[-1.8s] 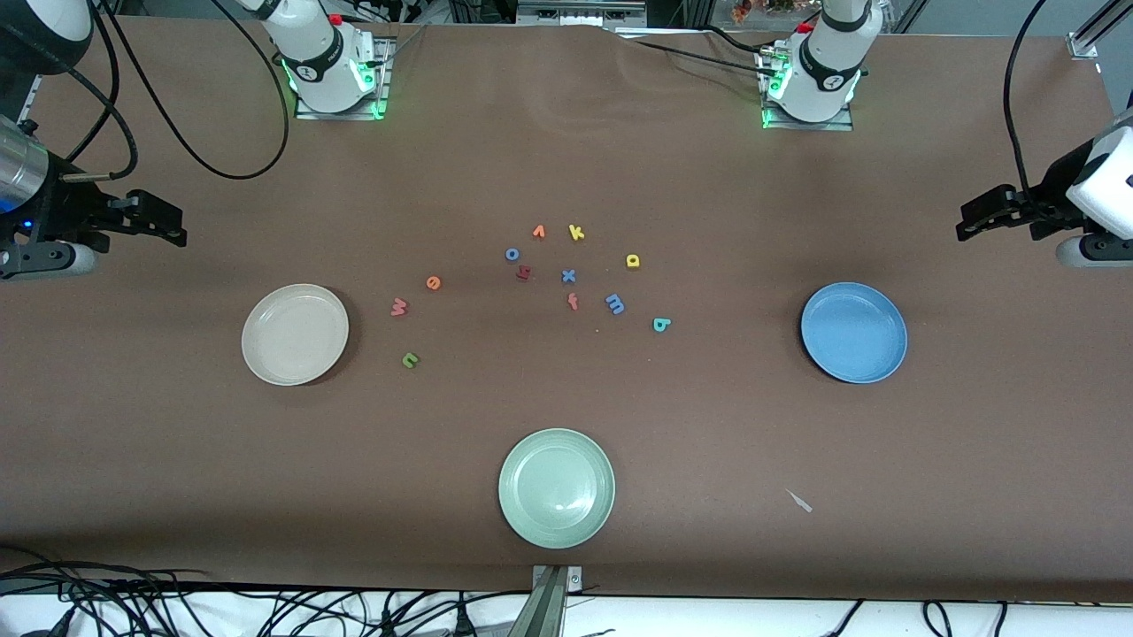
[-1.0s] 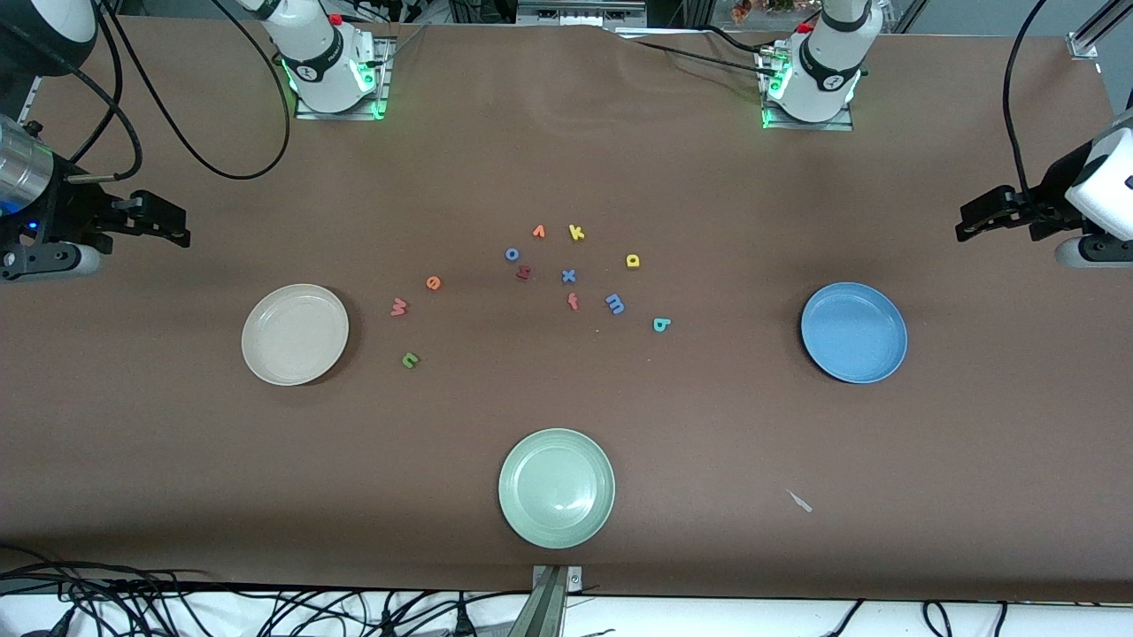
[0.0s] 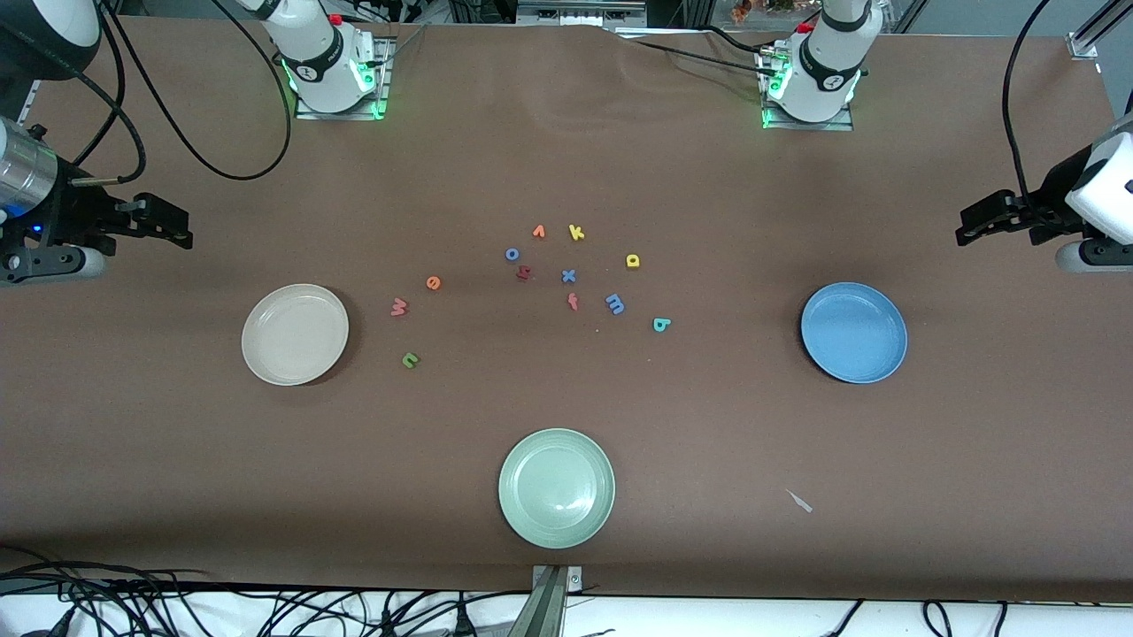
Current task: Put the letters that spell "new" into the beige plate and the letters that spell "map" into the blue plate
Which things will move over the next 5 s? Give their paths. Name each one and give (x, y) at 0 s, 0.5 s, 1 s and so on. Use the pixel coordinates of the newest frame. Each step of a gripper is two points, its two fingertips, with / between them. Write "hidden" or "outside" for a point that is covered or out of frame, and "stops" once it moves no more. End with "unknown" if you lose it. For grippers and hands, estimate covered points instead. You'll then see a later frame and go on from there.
robot's left gripper: (959, 239)/(1028, 238) (935, 254)/(1000, 254) (811, 285)/(871, 289) (702, 305)/(755, 306) (652, 319)/(700, 317) (644, 324)/(686, 320) (642, 318)/(675, 315) (645, 319)/(671, 316) stops
robot's right gripper: (117, 249)/(187, 242) (117, 251)/(188, 244) (119, 261)/(189, 254) (179, 309)/(243, 304) (270, 345)/(327, 343) (348, 344)/(397, 343) (363, 321)/(409, 322) (364, 312)/(408, 313) (372, 309)/(406, 310) (383, 310)/(405, 311) (387, 311)/(400, 312)

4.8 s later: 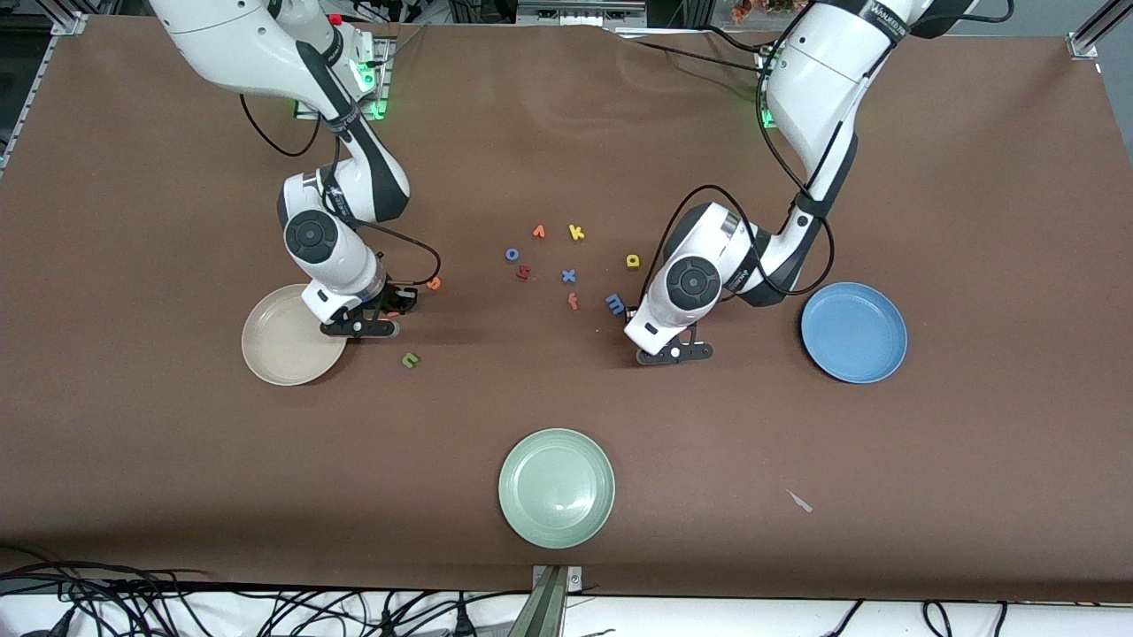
red letter w: (398, 306) hidden hidden hidden (303, 326) hidden hidden hidden (303, 327) hidden hidden
robot's left gripper: (646, 319)/(664, 318) (647, 320)/(664, 319) (682, 321)/(700, 321) (775, 311)/(793, 315) (850, 303)/(868, 309) (836, 303)/(853, 308) (827, 302)/(847, 307) (811, 295)/(858, 306) (706, 275)/(753, 280) (623, 250)/(667, 251) (611, 261)/(651, 260)
robot's right gripper: (388, 311)/(400, 311) (373, 308)/(386, 309) (291, 318)/(305, 316) (281, 321)/(297, 319) (292, 324)/(316, 321) (358, 340)/(383, 340) (384, 362)/(408, 364) (391, 366)/(415, 368) (394, 367)/(417, 370) (400, 369)/(411, 370) (390, 369)/(400, 369)

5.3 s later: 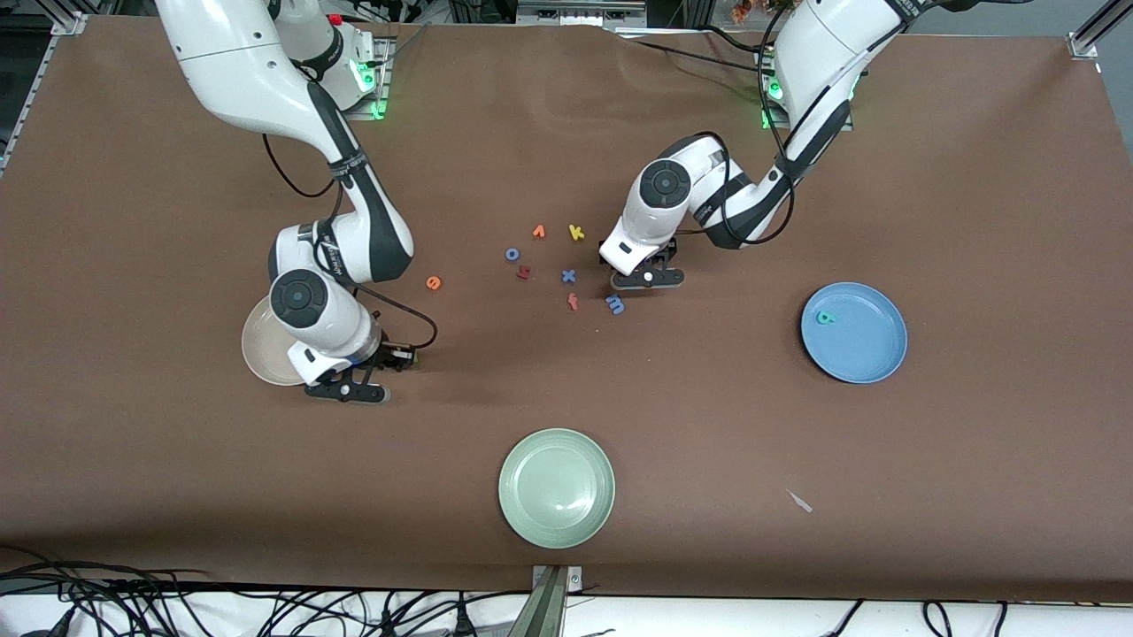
robot's left gripper: (613, 264)/(648, 262) (617, 258)/(646, 257) (621, 259)/(639, 258) (625, 261)/(638, 260) (648, 271)/(661, 270) (727, 291)/(741, 293) (822, 309)/(836, 314) (828, 315)/(859, 330) (752, 325)/(800, 330) (654, 319)/(699, 305) (598, 308)/(633, 282)
robot's right gripper: (383, 366)/(398, 368) (400, 360)/(427, 363) (400, 360)/(426, 363) (399, 356)/(425, 359) (402, 355)/(422, 357) (403, 356)/(417, 357) (323, 342)/(338, 342) (296, 318)/(310, 317) (295, 316)/(325, 313) (353, 309)/(384, 310) (419, 298)/(448, 302)

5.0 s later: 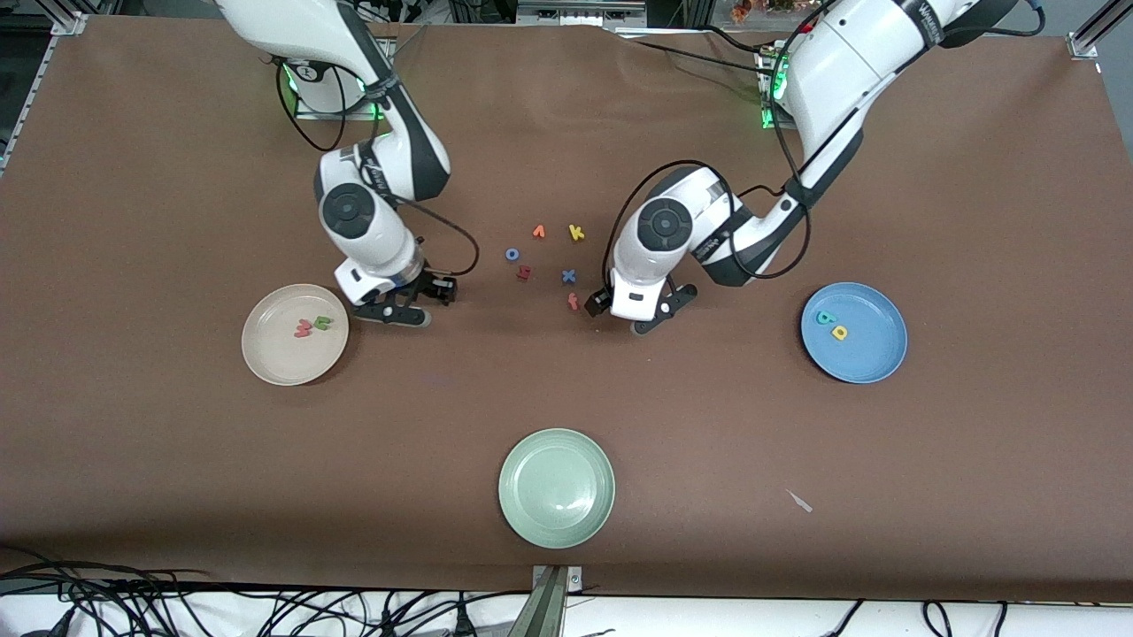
orange letter e: hidden hidden hidden (434, 283) (434, 283) (434, 283) hidden hidden (274, 318) stops
robot's left gripper: (598, 307)/(635, 282) (595, 305)/(623, 282) (601, 302)/(615, 290) (604, 301)/(613, 293) (656, 307)/(669, 302) (764, 314)/(779, 315) (838, 313)/(854, 318) (869, 310)/(918, 323) (913, 310)/(973, 317) (947, 280)/(1012, 278) (964, 230)/(1036, 228)
robot's right gripper: (416, 298)/(445, 302) (418, 294)/(446, 299) (413, 288)/(442, 293) (420, 285)/(447, 290) (428, 286)/(448, 289) (420, 292)/(433, 294) (319, 297)/(334, 297) (260, 302)/(275, 299) (249, 305)/(273, 301) (248, 313)/(280, 309) (238, 312)/(280, 309)

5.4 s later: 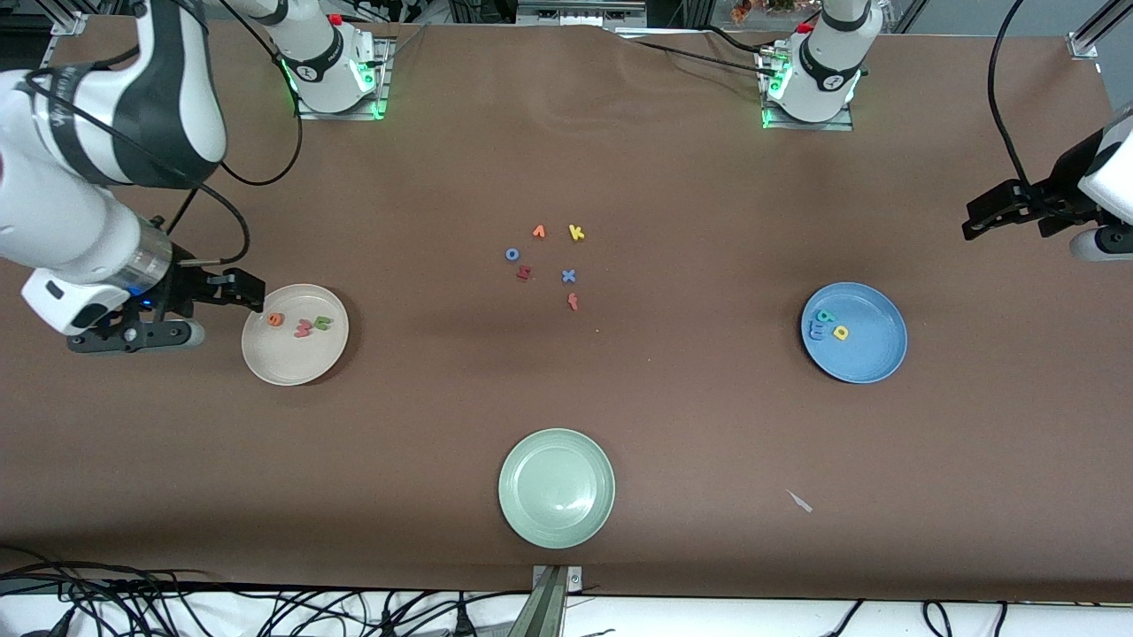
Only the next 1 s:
robot's right gripper: (194, 310)/(258, 306) (125, 279)/(193, 272) (95, 237)/(165, 231)

